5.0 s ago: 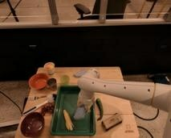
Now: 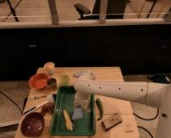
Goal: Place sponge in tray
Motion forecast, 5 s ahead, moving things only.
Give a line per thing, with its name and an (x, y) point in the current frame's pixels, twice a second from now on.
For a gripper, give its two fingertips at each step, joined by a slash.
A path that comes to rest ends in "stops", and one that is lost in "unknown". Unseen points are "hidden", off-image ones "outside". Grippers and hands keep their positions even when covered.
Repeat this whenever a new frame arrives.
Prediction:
robot's right gripper: (84, 112)/(76, 109) (83, 112)/(76, 109) (84, 112)/(75, 108) (83, 112)/(75, 108) (84, 111)/(74, 107) stops

